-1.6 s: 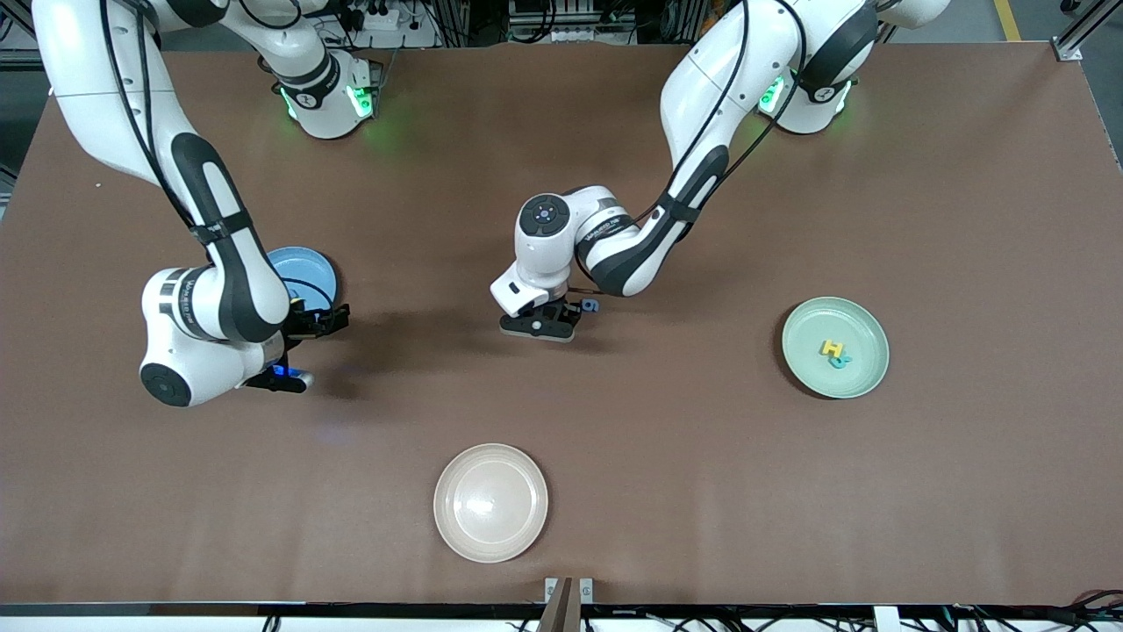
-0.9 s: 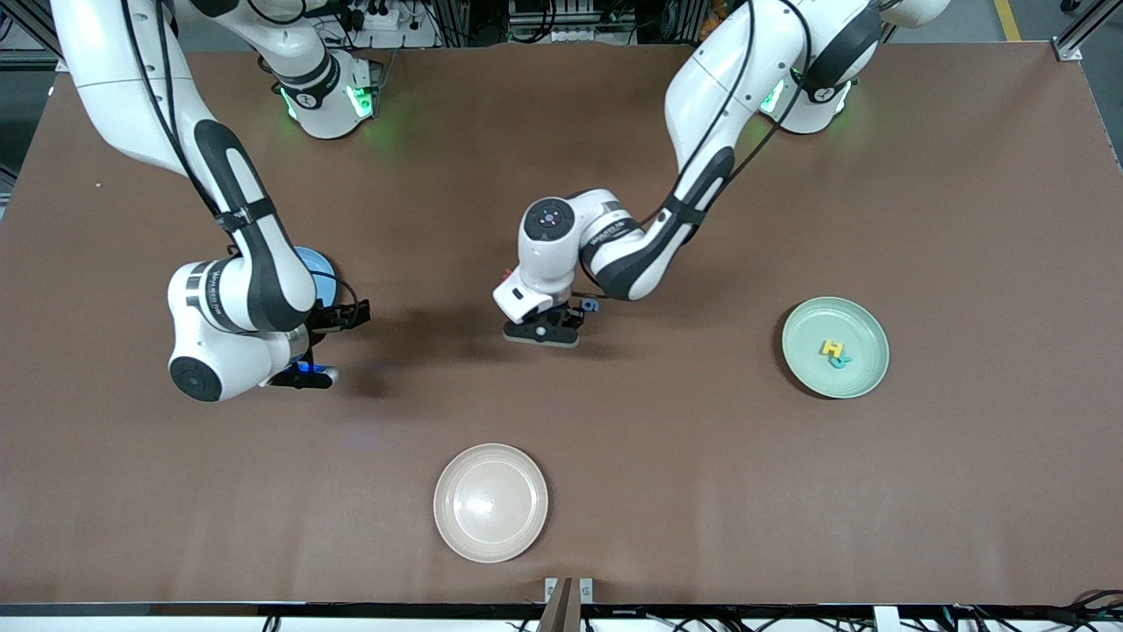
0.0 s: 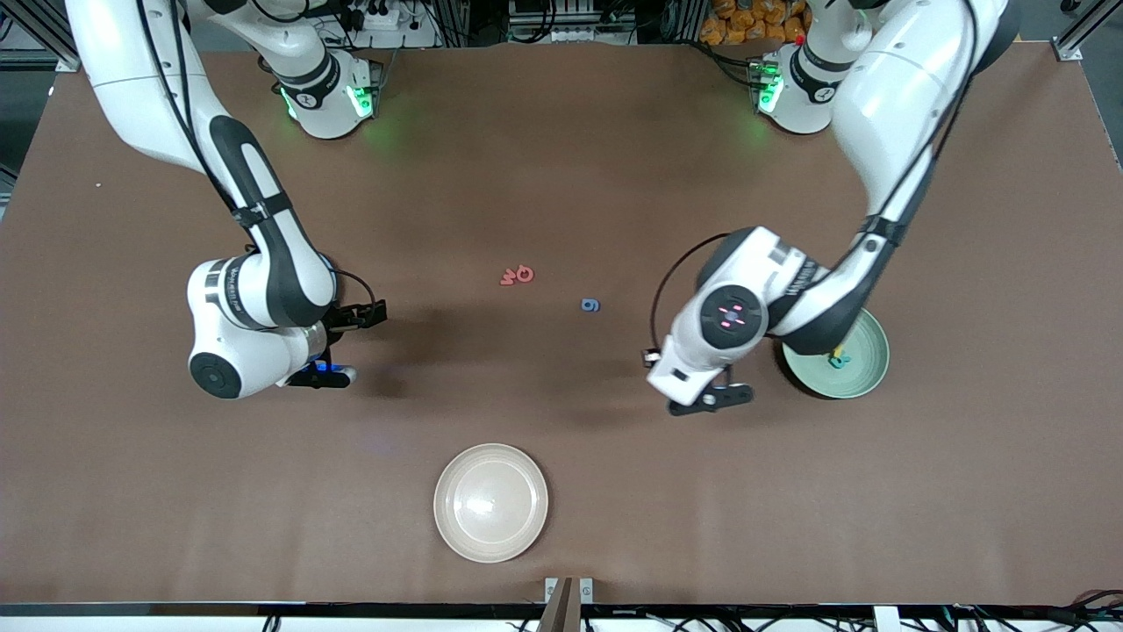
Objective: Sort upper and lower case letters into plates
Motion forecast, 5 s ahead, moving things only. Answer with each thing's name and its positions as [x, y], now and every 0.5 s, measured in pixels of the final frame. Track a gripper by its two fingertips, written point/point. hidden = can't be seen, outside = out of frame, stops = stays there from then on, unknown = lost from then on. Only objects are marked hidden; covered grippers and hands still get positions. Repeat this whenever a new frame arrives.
robot's left gripper: [664, 362]/[687, 357] [765, 367]/[786, 359] [844, 366]/[865, 359] [831, 367]/[866, 356] [843, 376]/[890, 360] [854, 381]/[902, 364] [856, 383]/[904, 366] [858, 384]/[906, 367] [857, 384]/[905, 367] [853, 384]/[902, 367] [821, 375]/[867, 351]
robot's right gripper: [340, 304]/[382, 304] [379, 301]/[424, 306] [420, 291]/[465, 302] [455, 288]/[500, 302] [478, 295]/[522, 309] [529, 293]/[571, 304] [561, 292]/[603, 303] [569, 297]/[607, 306] [579, 303]/[598, 307] [580, 304]/[596, 308] [552, 312]/[569, 318]

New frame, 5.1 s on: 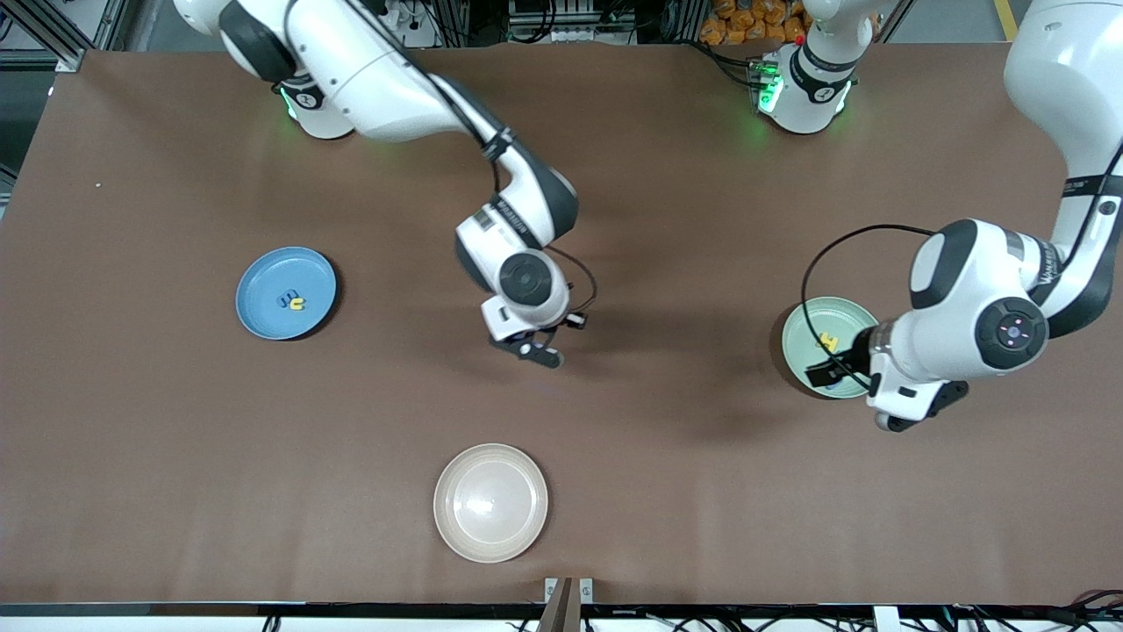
robot's left gripper: [812, 372]/[857, 347] [716, 342]/[751, 304] [614, 307]/[641, 264] [556, 294]/[575, 252] [535, 295]/[550, 255] [526, 299]/[540, 260] [521, 296]/[535, 258] [518, 299]/[532, 261] [516, 298]/[529, 261] [514, 292]/[522, 270] [514, 288]/[519, 274]
robot's right gripper: [544, 313]/[560, 319] [449, 312]/[467, 317] [351, 318]/[370, 322] [305, 304]/[322, 307] [295, 292]/[311, 295] [288, 293]/[315, 297] [281, 299]/[322, 306] [282, 314]/[323, 321] [298, 315]/[338, 321] [321, 314]/[362, 317] [326, 315]/[368, 317]

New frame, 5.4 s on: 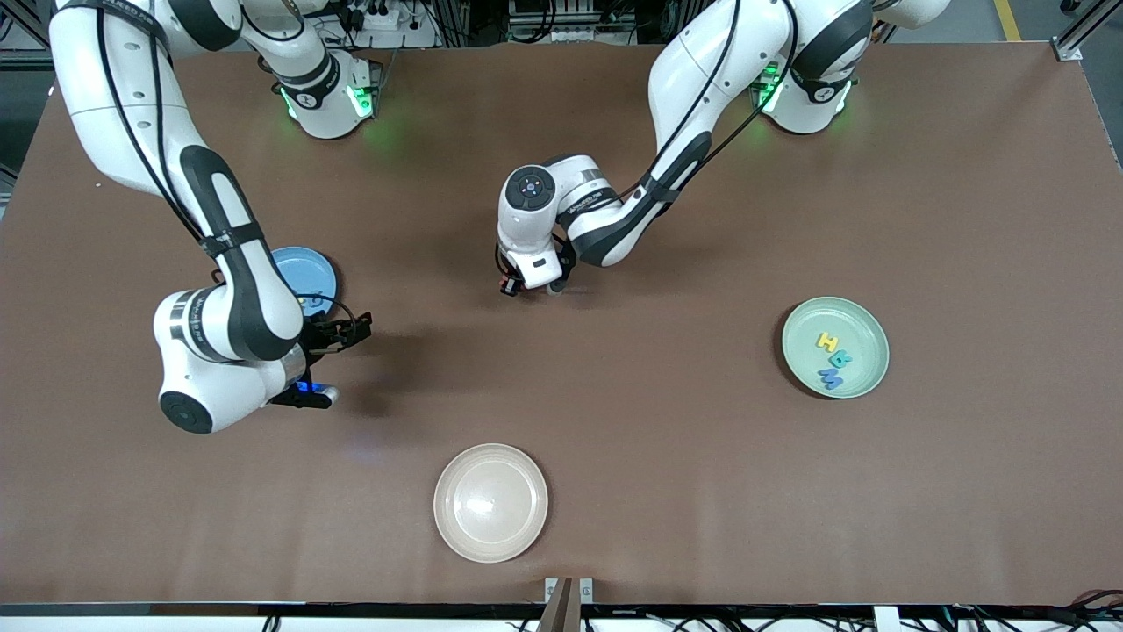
robot's left gripper: [514, 288]/[519, 274] [515, 292]/[521, 278] [528, 307]/[534, 293] [602, 330]/[612, 315] [745, 363]/[760, 351] [856, 362]/[873, 356] [849, 357]/[874, 349] [853, 370]/[898, 355] [885, 358]/[941, 343] [911, 317]/[977, 300] [957, 310]/[1019, 290]
robot's right gripper: [326, 314]/[368, 316] [322, 313]/[363, 316] [328, 313]/[369, 316] [373, 315]/[417, 310] [448, 313]/[494, 296] [473, 310]/[516, 288] [468, 291]/[516, 283] [479, 284]/[524, 294] [491, 276]/[532, 289] [489, 273]/[528, 287] [490, 275]/[523, 286]

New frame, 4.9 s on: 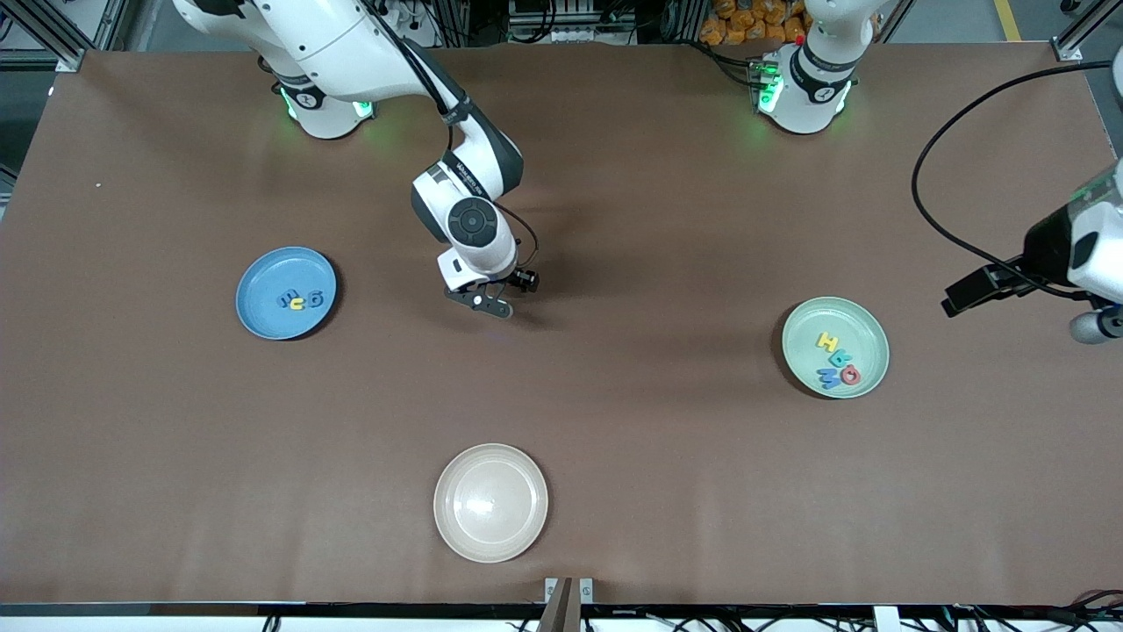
robot's left gripper: [949, 311]/[1012, 291] [973, 290]/[1035, 268] [990, 273]/[1055, 252] [970, 269]/[1042, 259] [950, 268]/[1022, 261] [927, 268]/[998, 263] stops
robot's right gripper: [489, 274]/[524, 286] [500, 278]/[518, 284] [503, 277]/[514, 281] [459, 278]/[472, 282] [357, 287]/[370, 290] [287, 289]/[300, 289] [272, 279]/[285, 278] [257, 284]/[291, 280] [235, 306]/[283, 299] [217, 295]/[275, 289] [179, 264]/[243, 261]

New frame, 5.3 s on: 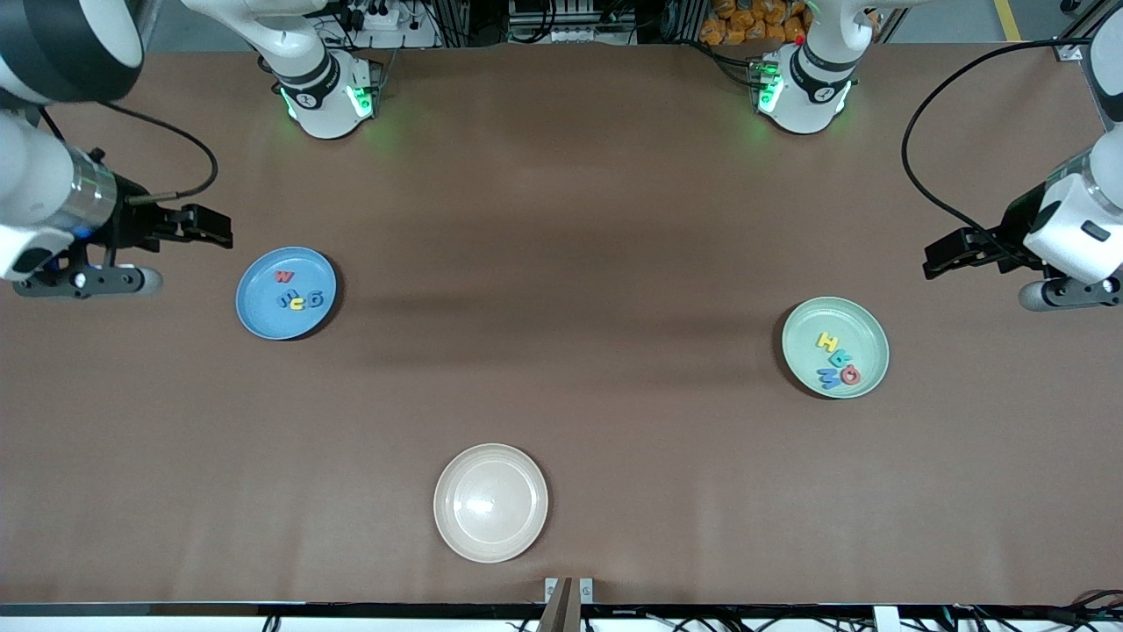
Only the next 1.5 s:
robot's right gripper: [163, 245]/[230, 242] [180, 234]/[246, 228] [166, 228]/[232, 224] [131, 211]/[196, 216]

